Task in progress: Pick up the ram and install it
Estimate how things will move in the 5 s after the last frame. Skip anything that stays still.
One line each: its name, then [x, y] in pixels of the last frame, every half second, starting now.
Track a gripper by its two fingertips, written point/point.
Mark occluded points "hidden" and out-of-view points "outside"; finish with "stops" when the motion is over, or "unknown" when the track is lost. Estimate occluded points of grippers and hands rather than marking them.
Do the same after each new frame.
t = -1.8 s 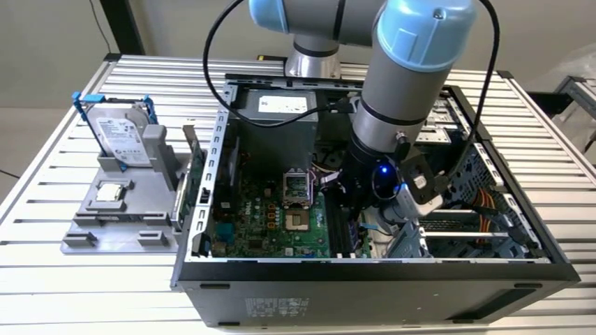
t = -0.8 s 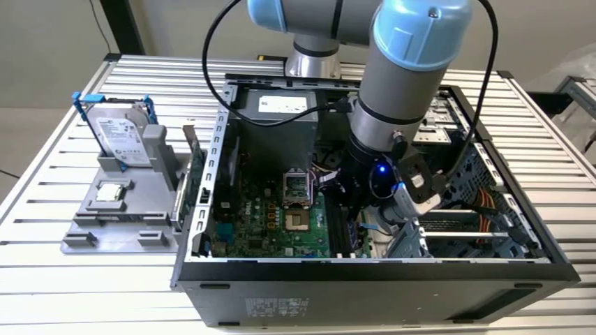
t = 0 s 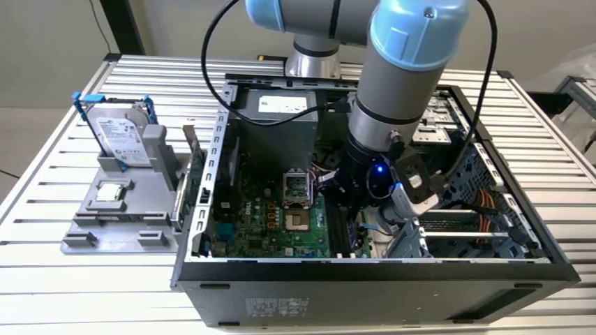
gripper: [350, 216]/[350, 216] [349, 216]/[349, 216] [349, 216]/[349, 216] [349, 216]/[349, 216] [349, 216]/[349, 216] [349, 216]/[349, 216] [349, 216]/[349, 216] [349, 218]/[349, 218] [348, 218]/[348, 218] [348, 218]/[348, 218] [375, 213]/[324, 213]

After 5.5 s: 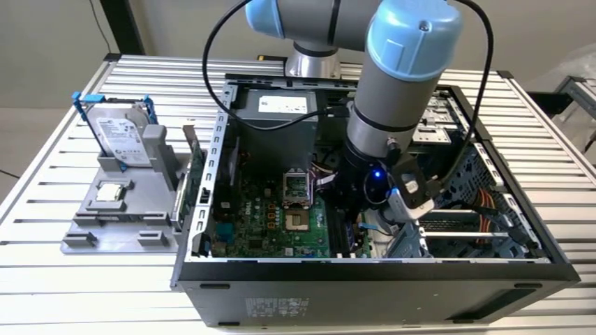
gripper: [375, 213]/[324, 213] [377, 211]/[325, 211] [379, 207]/[326, 207] [380, 205]/[326, 205] [351, 210]/[351, 210] stops

